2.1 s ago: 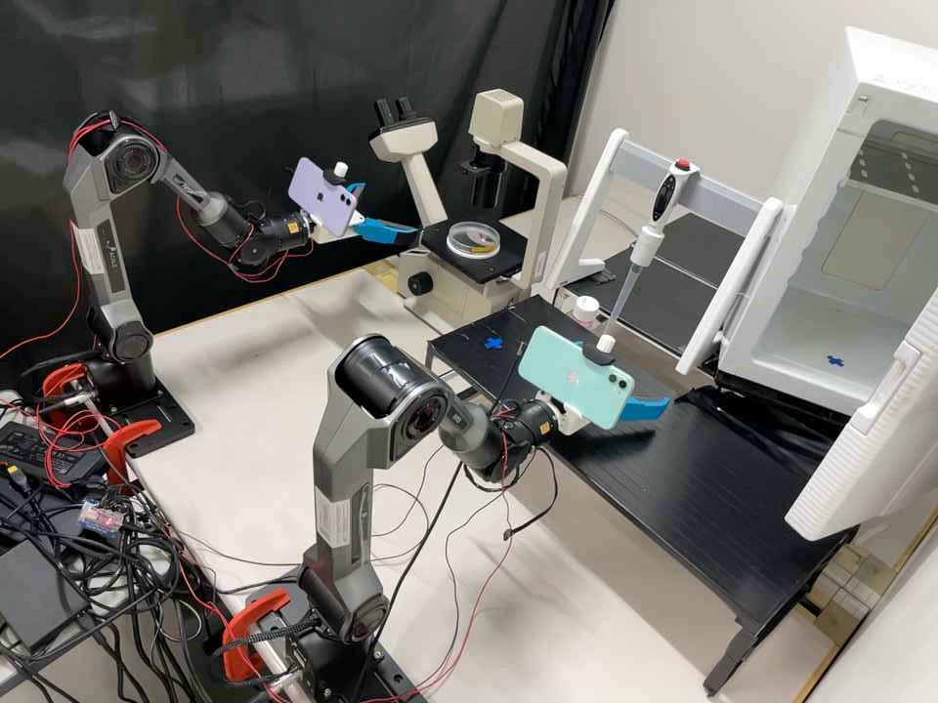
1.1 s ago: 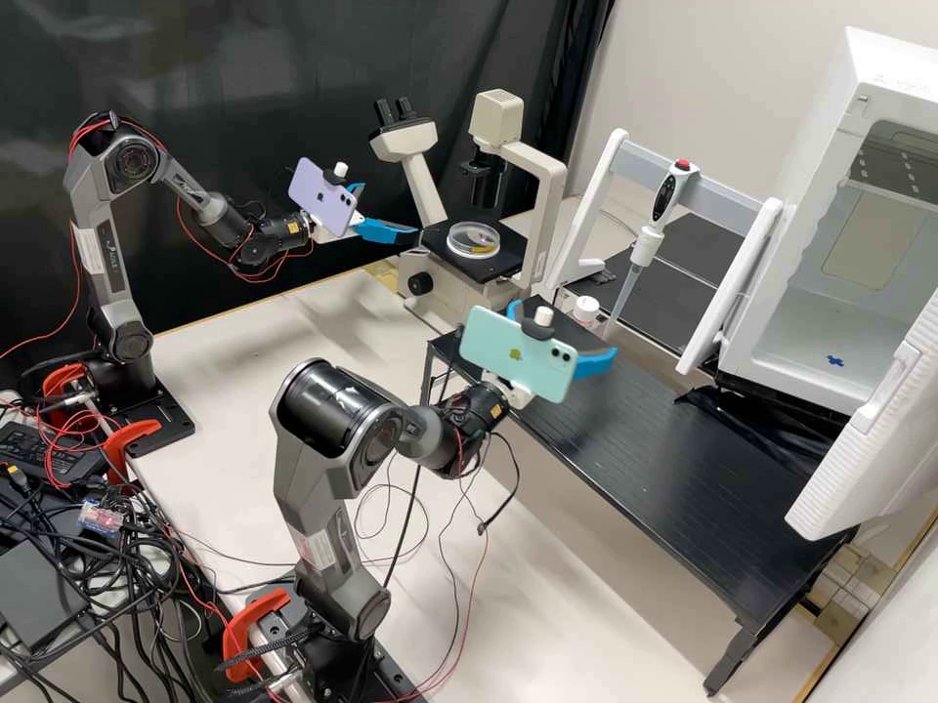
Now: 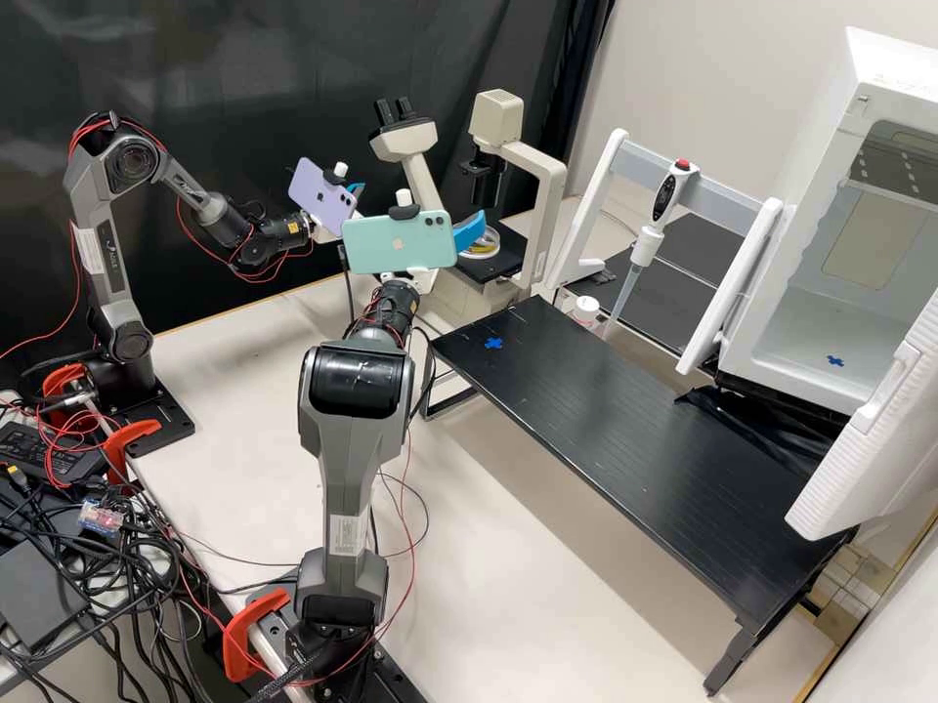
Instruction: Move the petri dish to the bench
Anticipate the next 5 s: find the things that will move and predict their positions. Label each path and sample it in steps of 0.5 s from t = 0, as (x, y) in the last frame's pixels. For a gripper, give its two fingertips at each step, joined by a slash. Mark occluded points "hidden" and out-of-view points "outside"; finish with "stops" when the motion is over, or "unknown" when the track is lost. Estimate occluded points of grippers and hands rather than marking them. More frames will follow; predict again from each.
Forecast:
robot's right gripper: (482, 216)/(400, 217) (474, 215)/(397, 218) (501, 211)/(426, 207) (509, 248)/(438, 237) (495, 246)/(451, 238) (488, 248)/(444, 238) (508, 250)/(437, 238) (501, 246)/(430, 231) (492, 244)/(421, 223) (506, 227)/(434, 216) (500, 248)/(430, 233)

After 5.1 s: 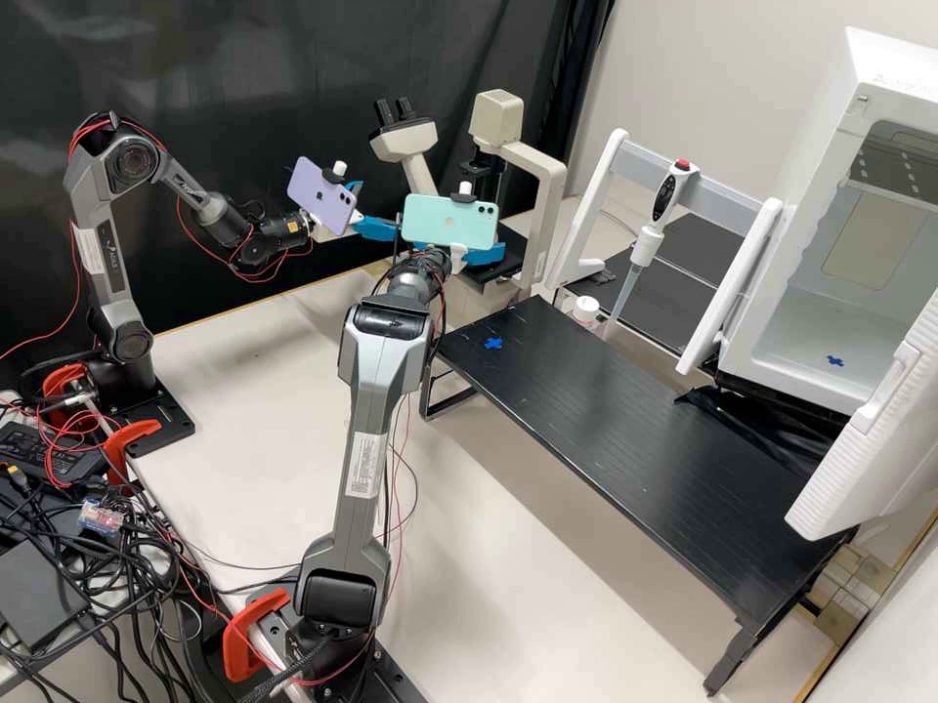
robot's right gripper: (501, 249)/(432, 234) (500, 244)/(430, 228) (497, 242)/(427, 219) (507, 241)/(437, 225) (500, 238)/(457, 229) (499, 237)/(456, 228) (497, 245)/(455, 236) (501, 244)/(459, 235) (506, 258)/(464, 248) (491, 248)/(447, 235) (484, 246)/(439, 234)

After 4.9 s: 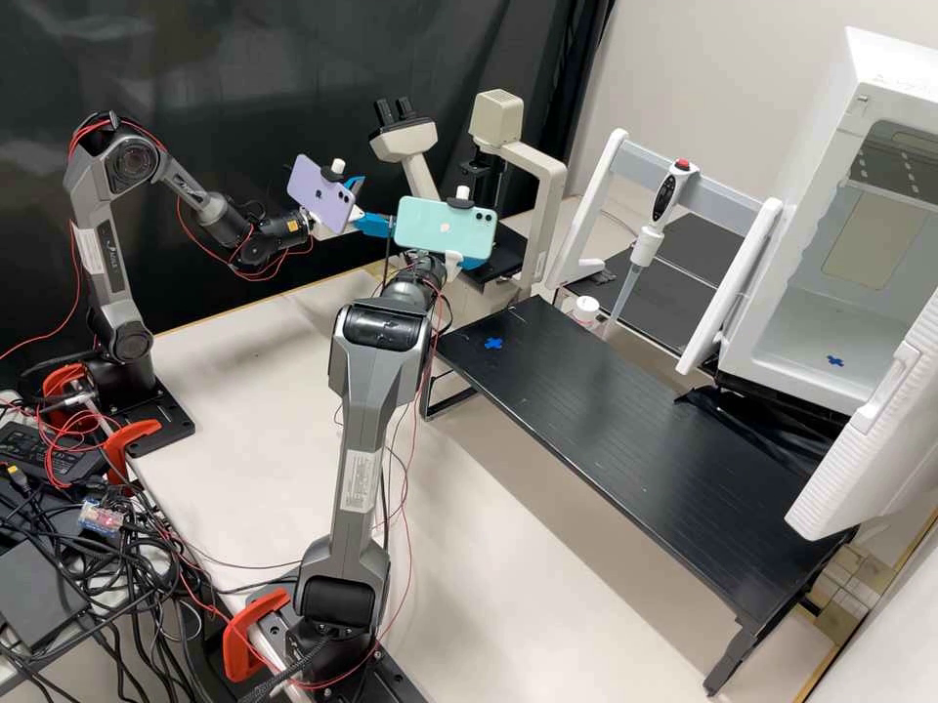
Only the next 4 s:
clear petri dish: hidden hidden hidden (494, 320) (494, 331) (500, 330) (501, 332) (498, 338) (495, 341)
robot's right gripper: (484, 246)/(439, 235) (489, 234)/(443, 223) (514, 264)/(467, 253) (538, 325)/(491, 309) (517, 333)/(469, 319) (532, 340)/(485, 324) (538, 340)/(460, 315) (535, 338)/(456, 315) (552, 288)/(462, 256)

